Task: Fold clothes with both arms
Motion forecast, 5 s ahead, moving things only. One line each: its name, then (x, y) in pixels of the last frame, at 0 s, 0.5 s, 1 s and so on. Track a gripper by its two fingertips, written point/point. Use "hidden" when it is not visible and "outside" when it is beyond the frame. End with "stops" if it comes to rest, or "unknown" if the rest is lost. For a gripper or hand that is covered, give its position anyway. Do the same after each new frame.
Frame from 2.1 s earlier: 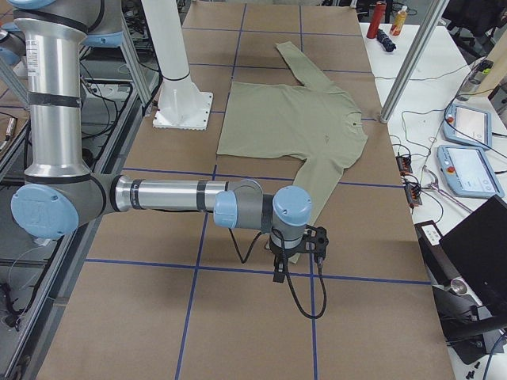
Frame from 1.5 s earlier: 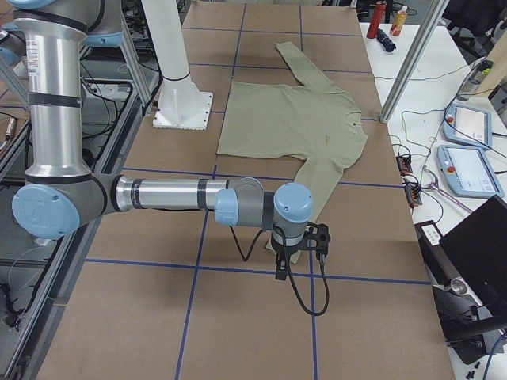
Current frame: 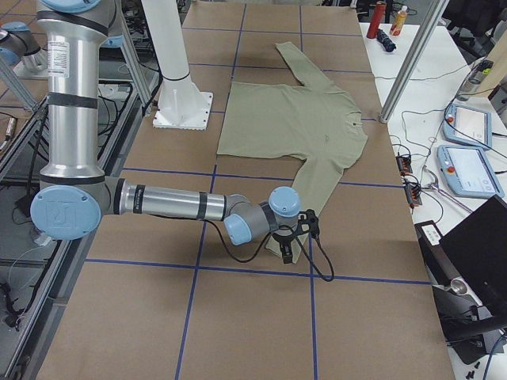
robot's right gripper: (281, 236)/(286, 260) (283, 230)/(287, 252) (283, 243)/(288, 266) (288, 241)/(292, 264) (286, 241)/(291, 264) (283, 240)/(288, 262) (281, 241)/(285, 262) (279, 246)/(282, 262) (278, 248)/(281, 263) (280, 251)/(281, 257) (284, 245)/(284, 246)

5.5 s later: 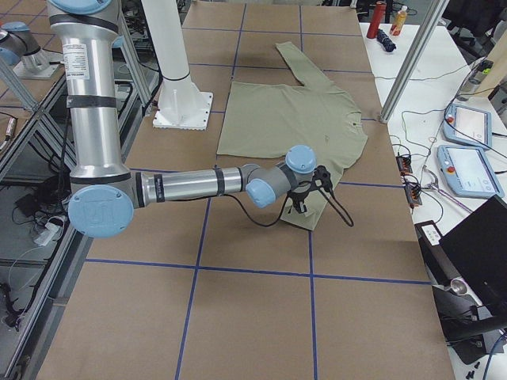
olive green long-sleeve shirt: (298, 130) (297, 126) (296, 121) (295, 118) stops
robot's left gripper: outside outside/(295, 0) outside/(295, 0) outside/(295, 0) outside outside outside outside/(296, 1) (302, 4)/(299, 10) (292, 24)/(293, 29) (282, 38)/(286, 44)
robot's right gripper: (293, 210)/(294, 211) (314, 160)/(314, 160) (322, 107)/(323, 108) (313, 70)/(313, 70) (298, 77)/(298, 77) (295, 78)/(295, 79) (287, 65)/(290, 71) (289, 60)/(294, 73) (301, 67)/(304, 80) (306, 91)/(311, 104) (312, 109)/(319, 124)

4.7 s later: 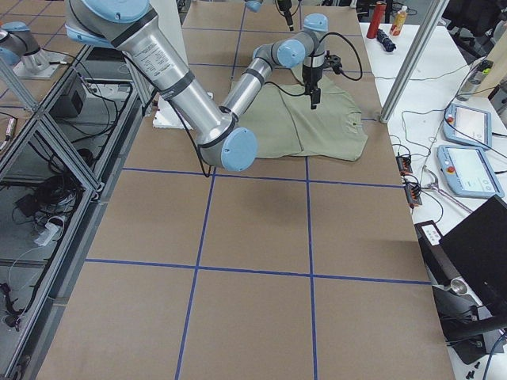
robot's left gripper: (287, 30)/(290, 35) (281, 40)/(285, 46) (280, 41)/(284, 48) (280, 42)/(285, 48) (281, 44)/(284, 48) (282, 45)/(284, 48) (283, 46)/(283, 47) (284, 47)/(284, 47) (300, 54)/(300, 54) (315, 57)/(315, 58) (326, 70)/(327, 70)
robot's right gripper: (309, 100)/(315, 113) (312, 111)/(319, 126) (312, 111)/(319, 126) (309, 110)/(316, 125) (309, 109)/(316, 124) (309, 108)/(316, 123) (308, 108)/(316, 123) (303, 116)/(309, 132) (289, 136)/(294, 153) (277, 152)/(280, 169) (275, 157)/(277, 175)

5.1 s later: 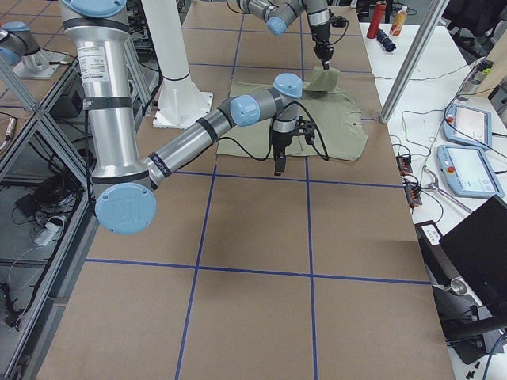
robot's left gripper: (324, 73)/(324, 73) (309, 96)/(309, 96) (303, 108)/(303, 108) (297, 112)/(301, 114) (292, 103)/(298, 108) (283, 81)/(286, 87) (274, 61)/(274, 67) (270, 58)/(269, 64) stops
robot's right gripper: (276, 157)/(278, 175) (277, 156)/(279, 174) (278, 156)/(280, 174) (280, 154)/(282, 172) (282, 149)/(285, 167) (273, 136)/(274, 153) (244, 129)/(242, 144) (219, 139)/(217, 155) (219, 141)/(216, 156) (221, 146)/(218, 160) (220, 149)/(219, 158)

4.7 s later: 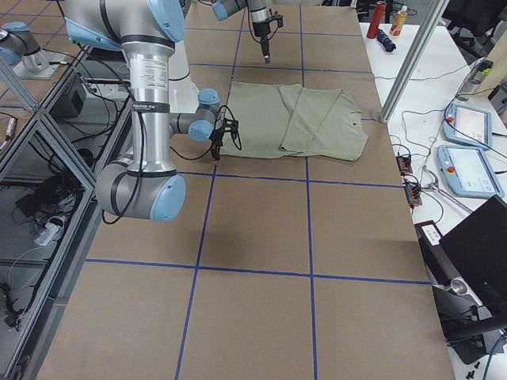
robot's left gripper: (268, 58)/(268, 64) (268, 59)/(268, 64) (268, 59)/(268, 64) (264, 62)/(264, 68) (237, 76)/(238, 83) (232, 78)/(234, 87) (232, 80)/(234, 90) (232, 81)/(234, 90) (233, 83)/(234, 90) stops
robot's right gripper: (221, 146)/(218, 160) (220, 151)/(219, 157) (220, 152)/(220, 153) (220, 145)/(220, 145) (223, 136)/(223, 137) (224, 133)/(224, 134) stops

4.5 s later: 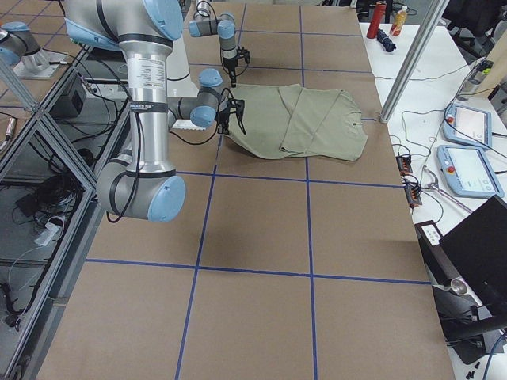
olive green long-sleeve shirt: (294, 121) (294, 120) (294, 119) (289, 117) (274, 114) (277, 116) (281, 118) (285, 118) (288, 119) (291, 119) (293, 119)
robot's left gripper: (234, 85)/(234, 89) (234, 87)/(234, 87) (233, 80)/(234, 80) (226, 67)/(226, 67) (210, 58)/(210, 58) (213, 58)/(213, 58) (232, 56)/(232, 56) (253, 54)/(253, 55) (275, 56)/(275, 56) (293, 64)/(293, 64) (300, 74)/(301, 74)
robot's right gripper: (227, 133)/(227, 134) (228, 133)/(227, 134) (227, 127)/(226, 128) (213, 116)/(213, 116) (196, 103)/(196, 104) (208, 106)/(208, 106) (232, 104)/(232, 105) (266, 106)/(266, 106) (299, 112)/(299, 113) (316, 122)/(316, 123) (322, 131)/(322, 132)

